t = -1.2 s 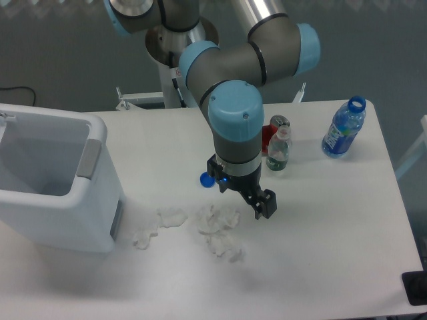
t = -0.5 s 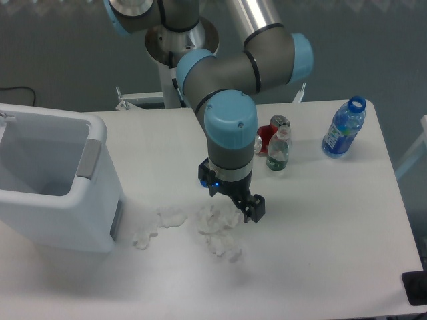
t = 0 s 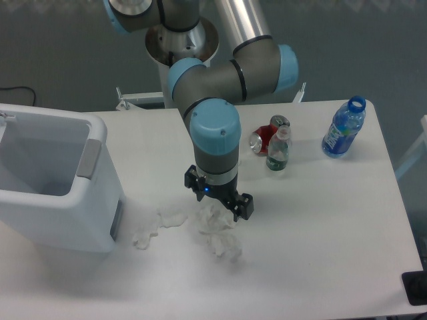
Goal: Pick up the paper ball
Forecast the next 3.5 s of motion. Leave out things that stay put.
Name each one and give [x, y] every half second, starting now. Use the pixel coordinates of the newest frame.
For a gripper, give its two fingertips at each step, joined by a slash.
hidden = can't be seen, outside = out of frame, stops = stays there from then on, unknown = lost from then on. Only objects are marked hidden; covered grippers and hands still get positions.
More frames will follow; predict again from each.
white crumpled paper ball: [229, 218] [229, 218] [229, 218] [229, 218] [229, 218] [228, 220] [232, 222] [244, 231]
gripper: [236, 217]/[202, 199] [217, 219]/[184, 201] [244, 209]/[214, 189] [248, 221]/[221, 202] [236, 220]/[219, 207] [227, 213]/[227, 213] [230, 214]/[230, 214] [244, 221]/[244, 221]

